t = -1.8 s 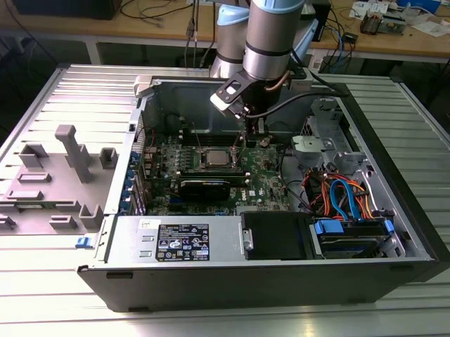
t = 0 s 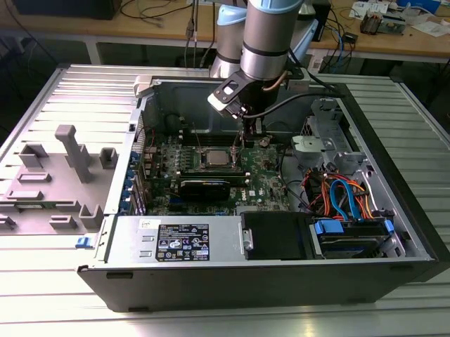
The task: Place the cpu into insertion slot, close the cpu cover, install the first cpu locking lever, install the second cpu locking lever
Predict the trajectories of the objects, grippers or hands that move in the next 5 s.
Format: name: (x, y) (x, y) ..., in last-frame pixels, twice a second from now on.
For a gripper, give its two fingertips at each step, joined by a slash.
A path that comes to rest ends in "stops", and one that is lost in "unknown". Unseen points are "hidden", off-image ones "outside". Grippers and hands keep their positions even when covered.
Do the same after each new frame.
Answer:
metal cpu cover: (235, 148) (235, 148) (234, 148) (234, 148) (234, 148) (233, 148) (233, 148) (233, 148) (229, 150) (224, 153) (219, 156)

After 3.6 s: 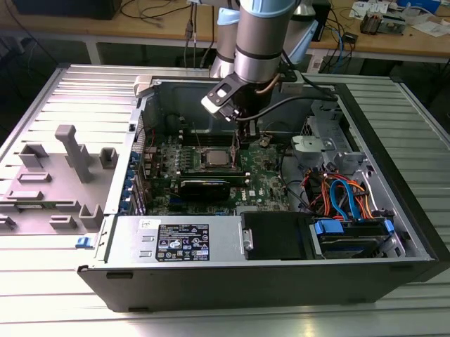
metal cpu cover: (233, 148) (228, 151) (223, 154) (218, 157) stops
cpu locking lever: (236, 153) (236, 153) (235, 153) (235, 152) (233, 152) (231, 152) (229, 152) (227, 153) (226, 154) stops
gripper: (242, 148)/(242, 147) (242, 148)/(241, 148) (240, 148)/(240, 148) (240, 148)/(240, 148) (238, 148)/(238, 148) (235, 149)/(235, 149) (232, 149)/(232, 149) (232, 149)/(232, 149) (228, 150)/(228, 149) (221, 151)/(221, 150) (216, 152)/(216, 152)

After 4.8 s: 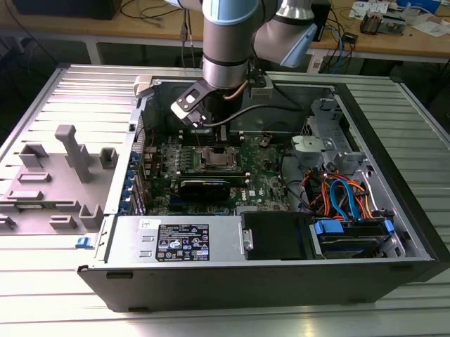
gripper: (218, 152)/(218, 151) (214, 152)/(214, 152) (212, 153)/(212, 153) (210, 155)/(210, 155) (209, 157)/(209, 157) (210, 156)/(210, 156) (210, 154)/(210, 154) (217, 154)/(217, 154) stops

